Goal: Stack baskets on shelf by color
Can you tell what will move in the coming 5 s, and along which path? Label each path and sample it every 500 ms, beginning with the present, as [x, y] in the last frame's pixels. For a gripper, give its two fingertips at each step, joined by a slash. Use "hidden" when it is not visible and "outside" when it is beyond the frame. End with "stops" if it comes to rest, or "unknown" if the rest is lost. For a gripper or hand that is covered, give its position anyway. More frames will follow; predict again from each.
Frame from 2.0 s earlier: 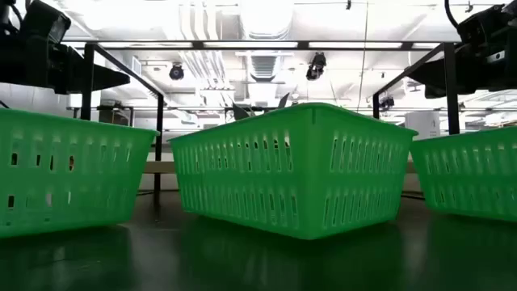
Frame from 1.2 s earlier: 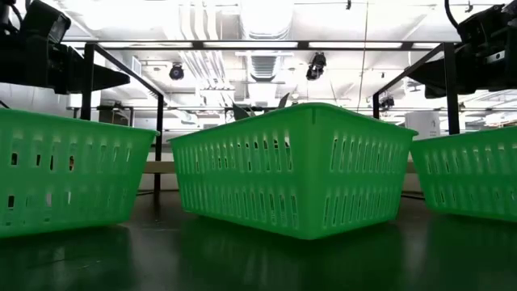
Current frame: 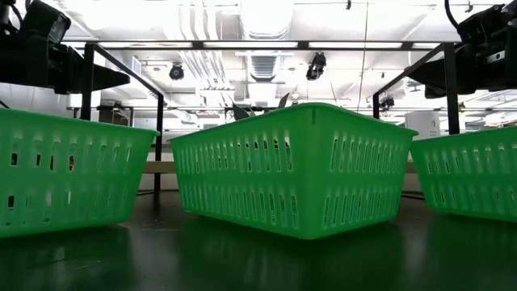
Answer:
left gripper: [129, 78]/[126, 81] [129, 78]/[126, 81] [129, 64]/[126, 66] [124, 52]/[120, 55] [97, 53]/[92, 55] [92, 35]/[87, 37] [82, 27]/[78, 30] stops
right gripper: [405, 71]/[408, 74] [405, 71]/[408, 74] [405, 71]/[408, 74] [405, 66]/[408, 69] [407, 40]/[410, 43] [418, 2]/[423, 7] [423, 0]/[429, 0] [403, 0]/[409, 0] [354, 12]/[359, 13] [326, 34]/[329, 35] [324, 61]/[326, 60]

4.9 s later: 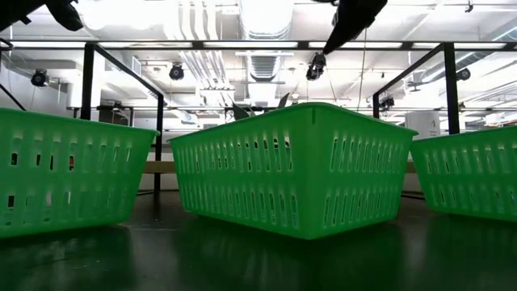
white plastic basket with handles: hidden hidden hidden hidden hidden hidden hidden [332, 121] [327, 105] [289, 90] [270, 103]
right gripper: [324, 53]/[326, 52] [324, 93]/[327, 92] [325, 133]/[327, 132] [321, 143]/[323, 139] [317, 152]/[319, 147] [321, 140]/[322, 136] [326, 124]/[327, 120] [331, 107]/[333, 104] [328, 87]/[329, 84] [293, 63]/[295, 60] [269, 80]/[272, 77]

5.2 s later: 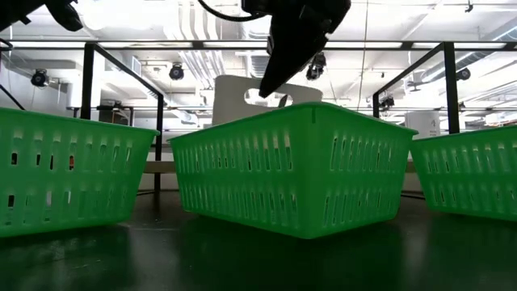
white plastic basket with handles: [267, 116] [269, 126] [269, 126] [250, 126] [203, 126] [170, 125] [163, 124] stops
left gripper: [82, 27]/[77, 29] [82, 27]/[77, 29] [82, 27]/[77, 29] [82, 27]/[77, 30] [82, 27]/[77, 30] [82, 27]/[77, 30] [82, 27]/[77, 30] [85, 22]/[80, 25] [92, 7]/[86, 10] outside outside
right gripper: [263, 97]/[266, 94] [263, 70]/[267, 65] [309, 94]/[312, 92] [306, 129]/[308, 127] [262, 137]/[265, 136] [228, 127]/[231, 127] [248, 110]/[250, 109] [304, 70]/[307, 69] [343, 37]/[347, 39] [366, 7]/[370, 9] [370, 13]/[373, 15]

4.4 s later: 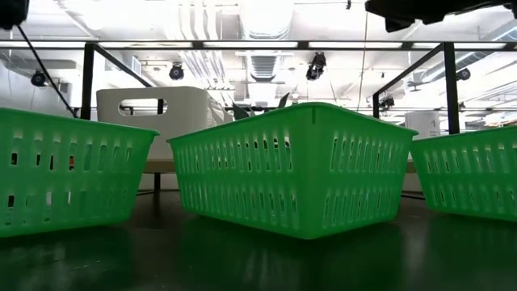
right gripper: [365, 6]/[369, 8] [369, 12]/[373, 14] [373, 18]/[376, 20] [374, 21]/[377, 23] [375, 21]/[378, 24] [377, 19]/[380, 22] [377, 19]/[380, 22] [377, 18]/[380, 21] [377, 18]/[380, 21] [377, 18]/[381, 21] [382, 20]/[386, 23]

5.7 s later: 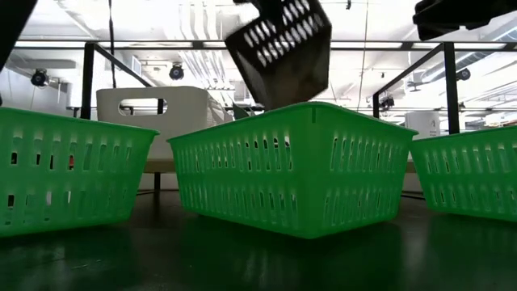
black slotted basket: [280, 53] [288, 100] [287, 120] [284, 138] [284, 138] [284, 138] [284, 138] [284, 138] [284, 138] [282, 138] [276, 138]
left gripper: [281, 27]/[278, 29] [289, 87]/[285, 87] [291, 90]/[285, 89] [293, 79]/[288, 78] [297, 14]/[293, 13] [287, 8]/[283, 7] outside outside outside outside outside
right gripper: [413, 19]/[416, 22] [417, 10]/[421, 15] [416, 9]/[421, 14] [409, 12]/[414, 16] [376, 23]/[380, 25] [351, 29]/[355, 30] [329, 47]/[332, 47] [327, 86]/[330, 85] [325, 124]/[327, 122] [321, 146]/[323, 143] [315, 142]/[318, 140]

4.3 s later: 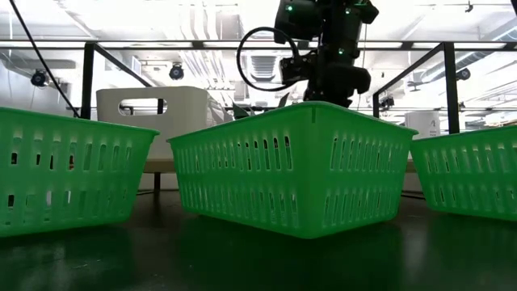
black slotted basket: [284, 138] [278, 138] [272, 138] stops
right gripper: [323, 147]/[326, 145] [318, 143]/[320, 141] [312, 140]/[315, 138] [310, 111]/[311, 109] [308, 76]/[306, 73] [306, 42]/[302, 37] [317, 44]/[311, 38] [305, 39]/[300, 46] [393, 84]/[340, 108] [384, 111]/[340, 125] [378, 136]/[343, 144]

